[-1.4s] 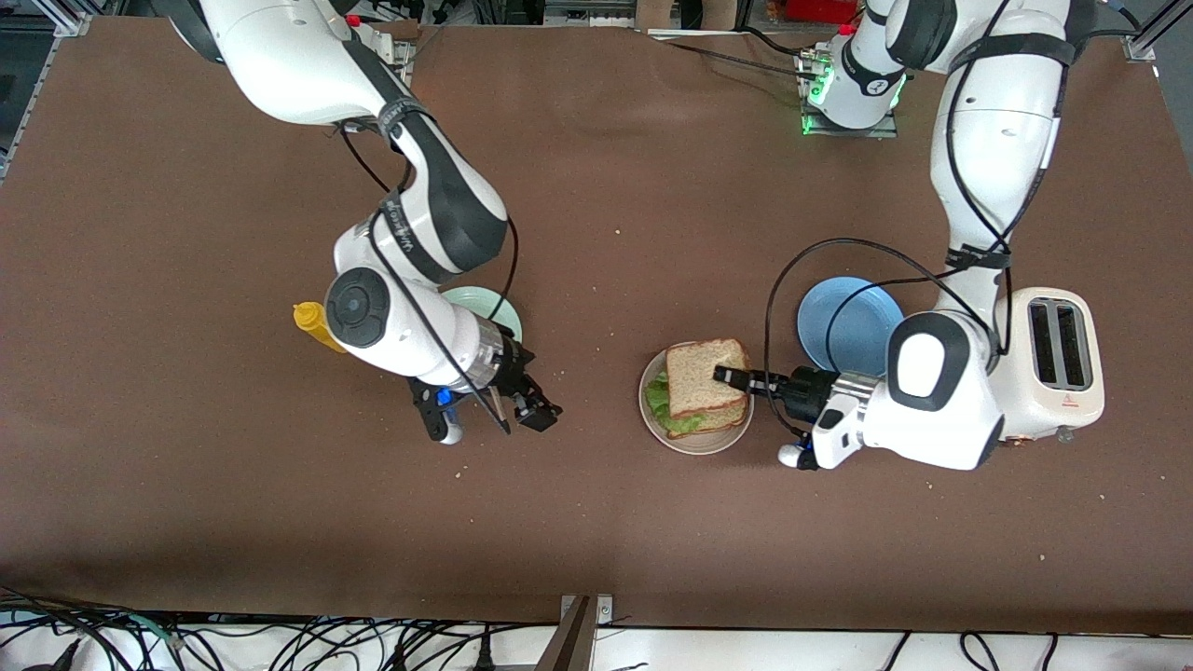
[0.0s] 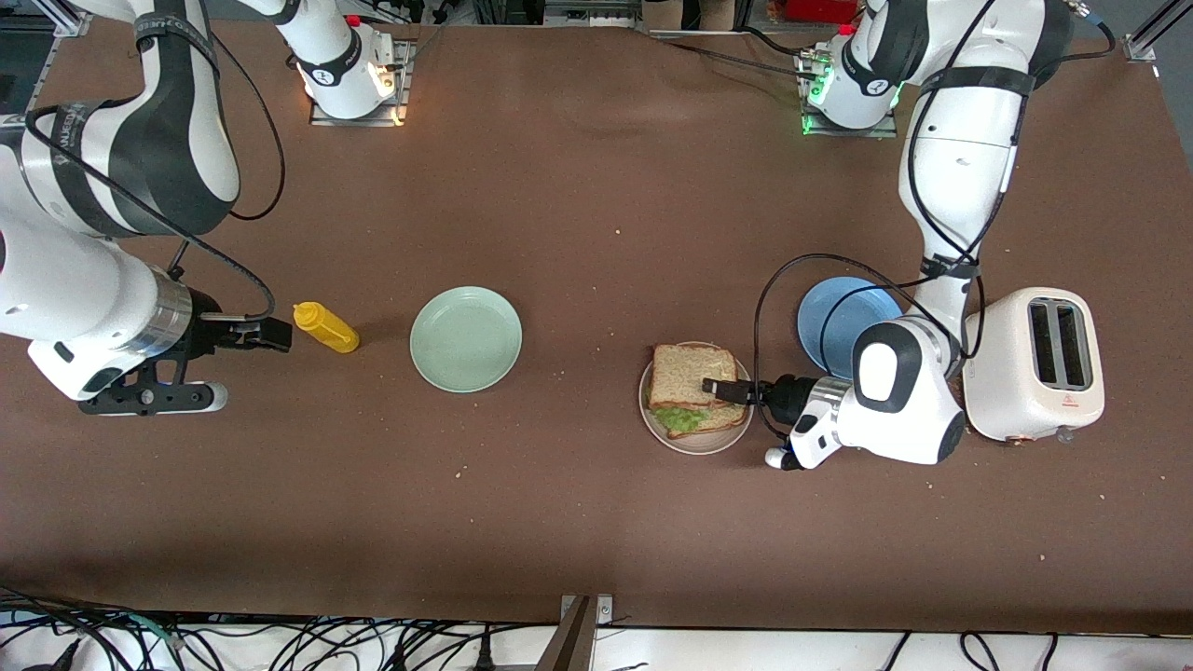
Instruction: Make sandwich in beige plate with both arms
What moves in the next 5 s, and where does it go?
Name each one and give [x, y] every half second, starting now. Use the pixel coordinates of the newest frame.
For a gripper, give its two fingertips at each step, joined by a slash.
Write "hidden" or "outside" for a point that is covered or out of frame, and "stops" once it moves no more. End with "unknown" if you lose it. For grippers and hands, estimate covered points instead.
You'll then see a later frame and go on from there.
robot's left gripper: [704, 383]/[730, 384] [785, 405]/[821, 406] [925, 376]/[976, 381] [990, 327]/[1053, 330] [993, 313]/[1059, 308] [1003, 264]/[1072, 262] [1020, 223]/[1094, 220] [1022, 207]/[1097, 206] [1015, 201]/[1089, 199] stops
robot's right gripper: [214, 347]/[281, 345] [201, 345]/[268, 344] [186, 345]/[253, 346] stops

